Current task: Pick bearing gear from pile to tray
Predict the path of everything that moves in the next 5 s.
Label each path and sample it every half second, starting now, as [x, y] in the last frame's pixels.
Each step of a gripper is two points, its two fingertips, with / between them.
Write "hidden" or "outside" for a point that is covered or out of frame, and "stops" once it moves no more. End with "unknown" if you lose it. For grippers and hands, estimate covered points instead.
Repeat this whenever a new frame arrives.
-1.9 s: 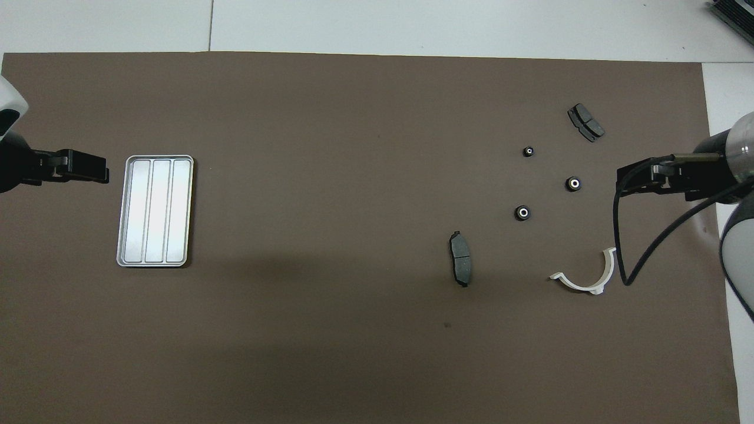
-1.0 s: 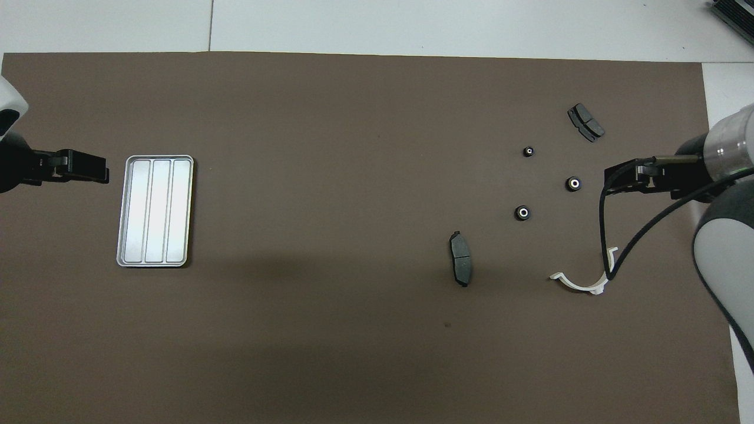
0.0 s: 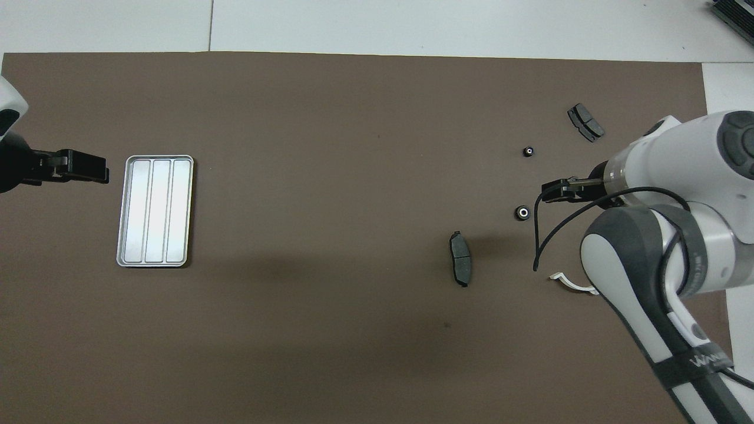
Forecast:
black bearing gear: [522, 213] [522, 213] [522, 213] [522, 213] [522, 213] [521, 210] hidden hidden hidden hidden [331, 224]
robot's left gripper: [100, 174]/[36, 177] [100, 174]/[36, 177] [100, 174]/[36, 177] [100, 174]/[36, 177] [100, 174]/[36, 177] [100, 174]/[36, 177] [100, 174]/[36, 177] [101, 175]/[37, 177] [82, 175]/[18, 180] [81, 179]/[17, 183] [102, 175]/[38, 184]
robot's right gripper: [602, 197]/[552, 198] [566, 204]/[523, 206] [552, 207]/[511, 208] [543, 210]/[507, 212] [531, 212]/[515, 212] [527, 204]/[512, 205] [467, 197]/[451, 196] [387, 201]/[371, 199] [347, 217]/[331, 215] [344, 223]/[324, 221] [370, 204]/[328, 197]

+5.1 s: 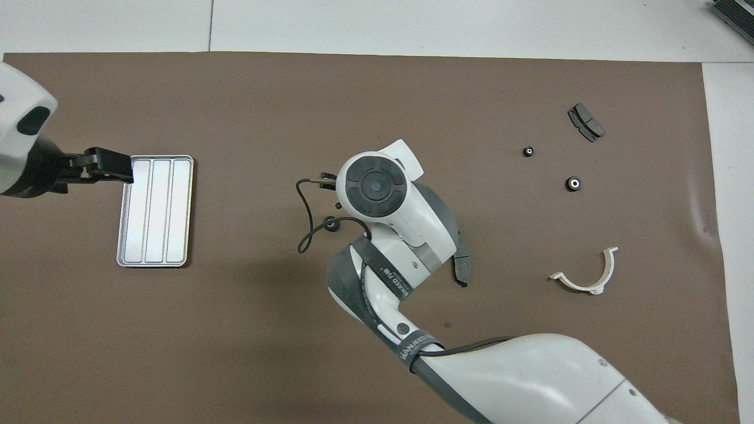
black bearing gear: [331, 224] [331, 224] [331, 224] hidden hidden hidden hidden hidden hidden hidden [140, 212]
robot's left gripper: [130, 175]/[68, 185] [277, 180]/[223, 188] [340, 187]/[295, 192] [357, 220]/[316, 223] [349, 227]/[320, 229] [349, 227]/[321, 227] [347, 225]/[324, 224] [342, 224]/[327, 223] [324, 203]/[309, 203] [214, 168]/[198, 169] [143, 202]/[128, 200]
robot's right gripper: [386, 193]/[343, 185] [491, 181]/[445, 172] [569, 182]/[523, 179] [605, 181]/[563, 180] [598, 185]/[559, 184] [588, 187]/[566, 186] [580, 175]/[565, 174] [534, 174]/[518, 172] [471, 183]/[455, 179] [385, 199]/[369, 195] [339, 214]/[324, 210]

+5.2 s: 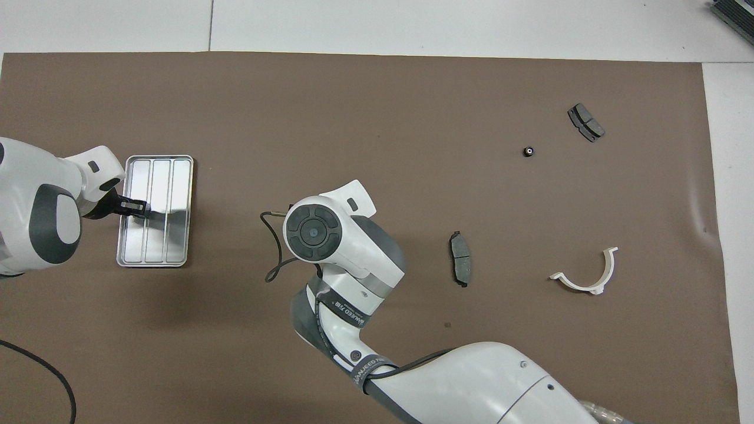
robot's left gripper: [144, 210]/[127, 208] [160, 188]/[125, 184] [258, 170]/[224, 171] [346, 200]/[314, 200] [350, 215]/[325, 214] [345, 222]/[327, 222] [342, 223]/[331, 222] [336, 217]/[327, 217] [339, 208]/[315, 207] [336, 212]/[311, 212] [329, 216]/[314, 216]
robot's right gripper: [339, 220]/[324, 217] [348, 226]/[323, 220] [405, 190]/[363, 178] [503, 166]/[460, 161] [565, 152]/[524, 151] [555, 145]/[516, 143] [546, 149]/[518, 148] [536, 151]/[525, 151] [533, 149]/[523, 149] [489, 152]/[479, 150] [467, 158]/[456, 155]

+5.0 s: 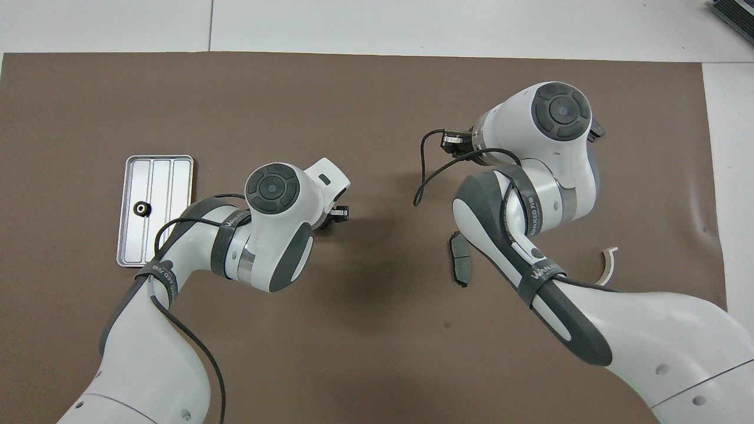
black bearing gear: [324, 223] [290, 202] [212, 176] [170, 189] [172, 197] hidden [172, 197] stops
robot's left gripper: [329, 216]/[313, 216] [316, 200]/[301, 201] [203, 163]/[188, 166] [175, 187]/[159, 187] [187, 174]/[149, 174] [305, 184]/[268, 187] [347, 217]/[317, 216] [351, 223]/[326, 222] [349, 222]/[326, 220] [350, 223]/[330, 221] [343, 221]/[333, 220]
robot's right gripper: [469, 157]/[458, 155] [414, 169]/[403, 167] [354, 208]/[344, 206] [354, 223]/[335, 221] [421, 178]/[377, 168] [530, 158]/[478, 146] [617, 159]/[556, 150] [629, 185]/[567, 176] [641, 193]/[577, 186] [686, 205]/[621, 200] [690, 200]/[624, 196]

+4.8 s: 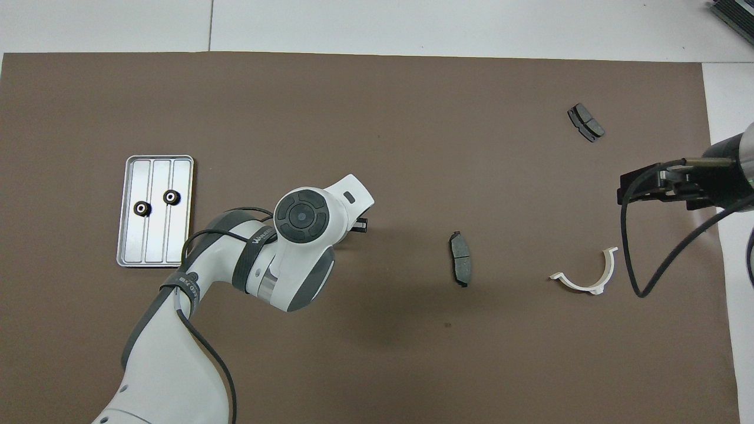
small black bearing gear: hidden hidden hidden [157, 223] [160, 234] [161, 241] stops
robot's left gripper: [344, 221]/[333, 220] [333, 211]/[323, 211] [227, 165]/[216, 166] [159, 220]/[148, 219] [165, 230]/[139, 226] [132, 184]/[83, 177] [80, 179]/[20, 173] [70, 175]/[5, 175] [64, 170]/outside [56, 162]/outside [53, 160]/outside

